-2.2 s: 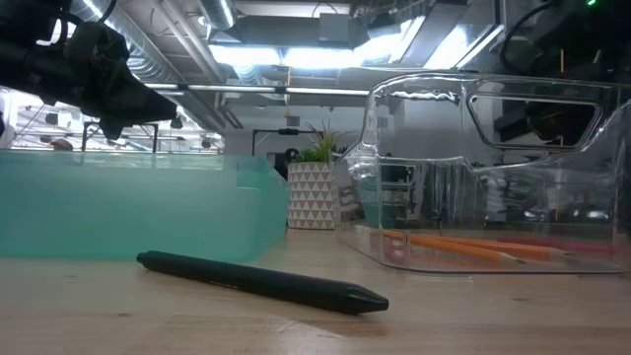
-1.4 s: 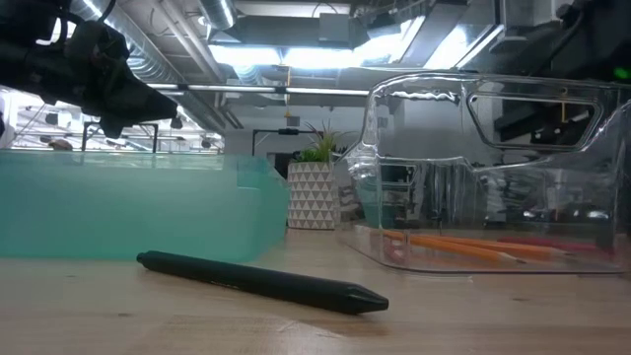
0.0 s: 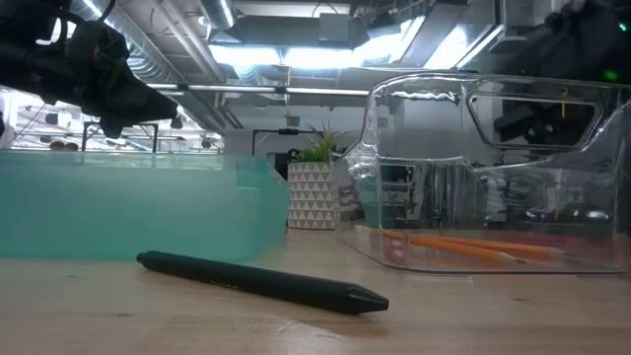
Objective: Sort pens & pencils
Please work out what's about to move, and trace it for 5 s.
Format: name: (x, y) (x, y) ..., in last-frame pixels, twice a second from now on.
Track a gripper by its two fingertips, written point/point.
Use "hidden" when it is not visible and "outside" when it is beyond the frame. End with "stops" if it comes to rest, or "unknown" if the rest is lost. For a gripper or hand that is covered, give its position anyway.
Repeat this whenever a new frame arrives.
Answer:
robot's right gripper: (590, 228)/(590, 228) (564, 183)/(564, 183) (540, 184)/(545, 188) (584, 213)/(578, 213) (596, 253)/(596, 245) (600, 250)/(601, 250) (605, 223)/(606, 222) (557, 136)/(557, 136) (571, 148)/(572, 149) (598, 217)/(605, 222) (606, 246)/(613, 244)

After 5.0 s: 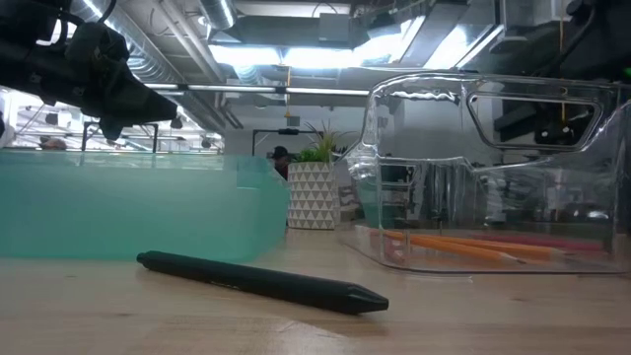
red pencil: (540, 242) (540, 242) (533, 230) (496, 172) (463, 114) (439, 54) (439, 35) hidden (463, 117) (466, 201) (467, 244)
robot's right gripper: (606, 246)/(613, 244) (604, 248)/(610, 247) (609, 248)/(610, 248) (582, 210)/(583, 210) (509, 106)/(509, 106) (477, 43)/(477, 44) (482, 30)/(482, 32) (486, 51)/(487, 53) (492, 99)/(494, 104) (491, 71)/(499, 94) outside

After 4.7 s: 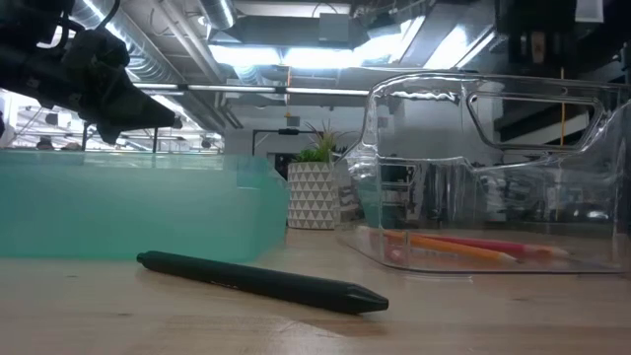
robot's left gripper: (174, 121)/(174, 116) (174, 121)/(174, 116) (174, 121)/(174, 116) (175, 120)/(175, 115) (175, 118)/(176, 112) (176, 116)/(175, 110) (185, 55)/(183, 48) outside outside outside outside
robot's right gripper: outside/(497, 20) outside outside (497, 25)/(488, 40) (505, 40)/(493, 54) (493, 75)/(485, 85) (494, 76)/(485, 85) (494, 76)/(485, 86) (500, 74)/(489, 84) stops

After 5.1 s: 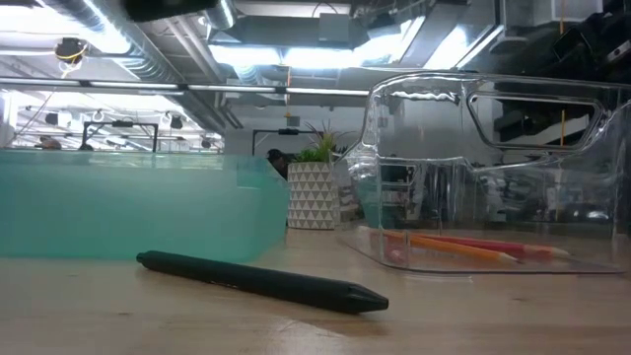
black pen: (262, 282) (262, 282) (262, 282) (260, 283) (246, 281) (244, 244) (213, 148) (182, 52) (175, 77) hidden hidden
robot's left gripper: outside (305, 138)/(295, 111) (285, 248)/(261, 261) (280, 278)/(249, 300) (274, 285)/(261, 295) (293, 240)/(291, 241) (276, 53)/(274, 50) (233, 36)/(233, 35) (207, 90)/(209, 90) (208, 183)/(211, 182) (203, 190)/(220, 187)
robot's right gripper: (500, 74)/(489, 85) (499, 78)/(488, 88) (495, 97)/(485, 106) stops

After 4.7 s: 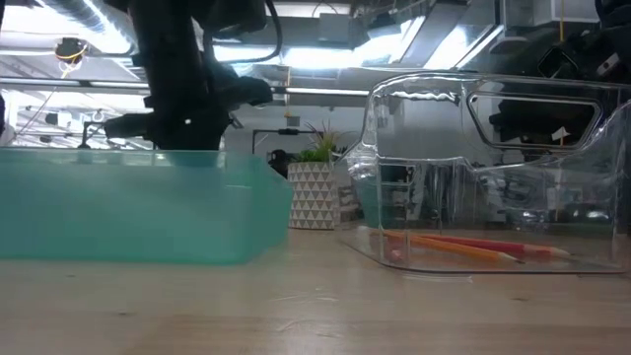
black pen: hidden hidden hidden hidden hidden hidden hidden hidden hidden (15, 175) (88, 115)
robot's left gripper: (208, 190)/(213, 189) (203, 189)/(222, 185) (265, 72)/(280, 55) outside outside outside outside outside outside (12, 226)/(4, 228) (116, 54)/(113, 51)
robot's right gripper: (494, 99)/(485, 111) (494, 100)/(485, 111) (494, 92)/(485, 103) (497, 84)/(487, 93) stops

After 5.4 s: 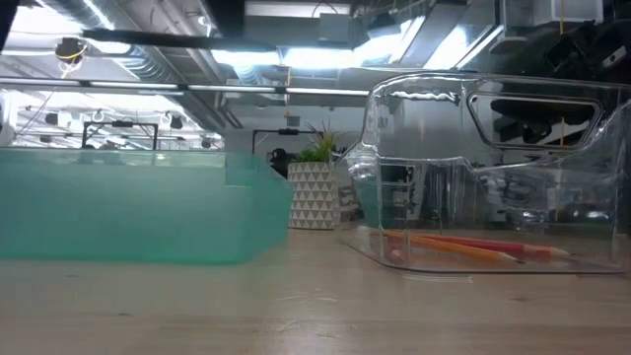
black pen: (177, 41) (218, 66) hidden hidden hidden hidden hidden hidden hidden hidden hidden
robot's left gripper: (236, 51)/(236, 50) (265, 80)/(266, 80) (223, 154)/(225, 154) (223, 188)/(231, 189) (226, 129)/(243, 127) (166, 51)/(186, 42) (91, 14)/outside outside outside outside outside

